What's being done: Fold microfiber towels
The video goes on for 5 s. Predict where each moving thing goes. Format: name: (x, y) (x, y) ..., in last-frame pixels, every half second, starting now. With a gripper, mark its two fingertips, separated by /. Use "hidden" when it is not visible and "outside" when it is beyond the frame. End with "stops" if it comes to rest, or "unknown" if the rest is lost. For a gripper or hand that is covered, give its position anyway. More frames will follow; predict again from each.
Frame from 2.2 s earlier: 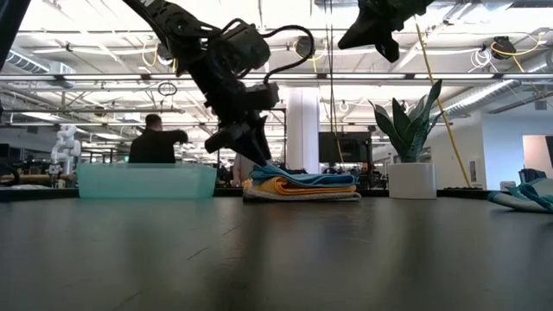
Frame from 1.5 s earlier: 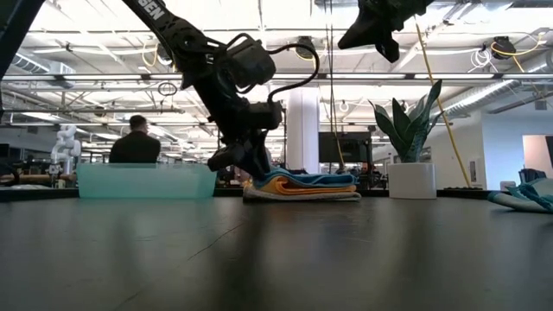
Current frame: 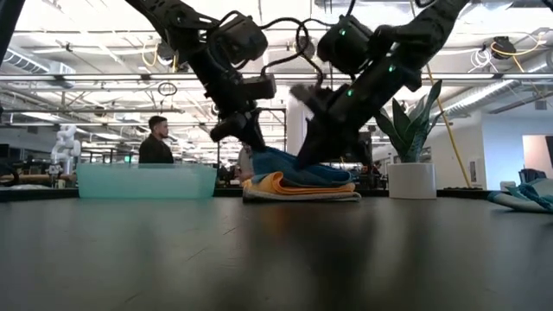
folded blue towel: (300, 170) (299, 170) (297, 170) (288, 172) (278, 175) (272, 180) (268, 183) stops
folded orange towel: (298, 186) (298, 186) (298, 186) (291, 186) (285, 187) stops
folded gray towel: (302, 196) (302, 196) (302, 196) (292, 196) (284, 196) stops
robot's left gripper: (266, 148)/(266, 148) (262, 150)/(262, 150) (261, 150)/(261, 151) (259, 153)/(259, 153) (233, 162)/(232, 162) (248, 136)/(247, 138) (228, 124)/(230, 124) (229, 150)/(231, 147) (241, 153)/(247, 151) (232, 172)/(236, 171) (231, 174)/(235, 172)
robot's right gripper: (297, 169)/(297, 169) (289, 180)/(289, 180) (287, 186)/(287, 186) (256, 169)/(256, 169) (252, 167)/(252, 167) (265, 138)/(265, 138) (283, 134)/(283, 134) (302, 26)/(302, 26) (323, 28)/(323, 28) stops

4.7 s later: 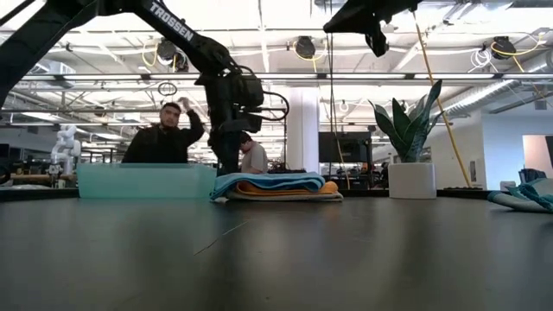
robot's left gripper: (232, 173)/(236, 171) (230, 174)/(233, 172) (228, 186)/(231, 185) (231, 185)/(231, 185) (240, 169)/(240, 169) (241, 163)/(244, 160) (226, 183)/(229, 181) (233, 186)/(236, 185) stops

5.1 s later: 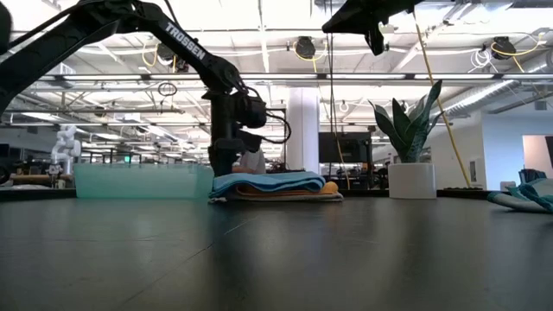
robot's left gripper: (224, 188)/(226, 187) (227, 182)/(228, 178) (229, 180)/(231, 176) (231, 180)/(233, 176) (231, 188)/(232, 185) (235, 188)/(236, 187) (239, 171)/(240, 171) (241, 168)/(241, 168) (245, 169)/(247, 168) (232, 160)/(238, 161) (247, 70)/(258, 64)
robot's right gripper: (323, 30)/(323, 30) (323, 29)/(323, 29) (323, 30)/(323, 30) (323, 29)/(323, 30) (322, 28)/(322, 28) (322, 28)/(322, 28) (322, 28)/(322, 28) (322, 28)/(322, 28) (322, 28)/(322, 28) (324, 33)/(324, 33) (347, 115)/(347, 115)

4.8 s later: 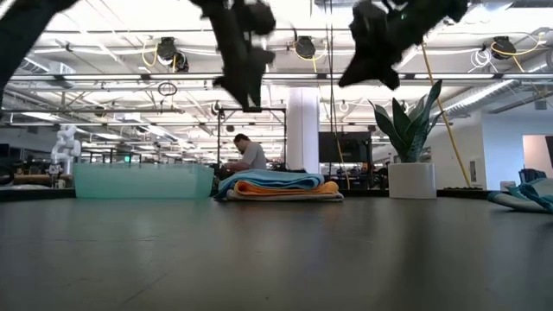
folded blue towel: (270, 181) (270, 181) (270, 181) (270, 181) (270, 181) (270, 181) (267, 181) (277, 176) (284, 176) (287, 177) (289, 179)
robot's left gripper: (248, 112)/(257, 108) (242, 31)/(255, 23) (196, 23)/(213, 20) (196, 24)/(212, 22) (196, 24)/(212, 22) (196, 24)/(212, 22) (196, 25)/(211, 23) (196, 25)/(211, 23) (196, 25)/(212, 23) (196, 25)/(212, 23) (205, 28)/(220, 26)
robot's right gripper: (339, 84)/(339, 84) (342, 126)/(345, 131) (326, 151)/(331, 159) (318, 167)/(324, 176) (318, 176)/(324, 184) (311, 171)/(317, 179) (308, 183)/(314, 190) (321, 162)/(322, 162) (331, 165)/(332, 166) (332, 160)/(341, 172) (326, 121)/(333, 131)

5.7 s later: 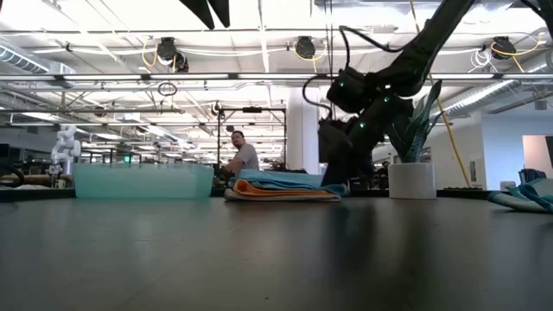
folded gray towel: (283, 196) (293, 196) (299, 196) stops
robot's left gripper: (213, 30)/(227, 28) (213, 31)/(227, 28) (214, 30)/(227, 28) (223, 29)/(238, 24) (252, 12)/(267, 1) (264, 1)/outside outside (279, 4)/outside stops
robot's right gripper: (322, 190)/(322, 190) (328, 171)/(328, 171) (403, 85)/(403, 85) outside outside (397, 0)/(397, 0) (455, 78)/(453, 82) (517, 117)/(513, 122) (543, 168)/(534, 172) (533, 168)/(522, 173) (532, 171)/(523, 176)

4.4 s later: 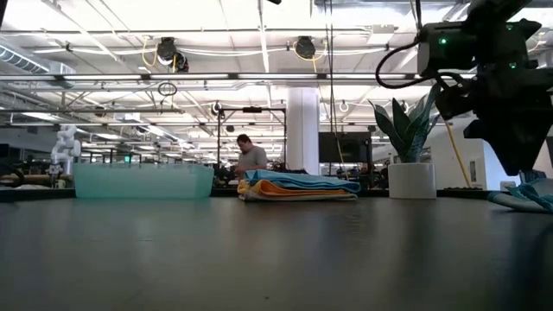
pale blue towel with teal trim: (531, 197) (531, 198) (531, 198) (522, 185) (507, 163) (327, 115) (334, 131) (340, 131) stops
robot's left gripper: (280, 3)/outside (280, 3)/outside (280, 2)/outside (281, 2)/outside (274, 7)/outside (260, 15)/(276, 6) (235, 68)/(253, 65) (238, 118)/(259, 109) (266, 121)/(283, 107) (255, 117)/(274, 110) (275, 133)/(295, 129)
robot's right gripper: (529, 168)/(518, 173) (535, 171)/(525, 176) (544, 185)/(536, 189) (547, 189)/(544, 190) (463, 147)/(463, 147) outside (335, 7)/(335, 7) (335, 2)/(335, 2) outside (338, 3)/(338, 3) (335, 5)/(335, 5)

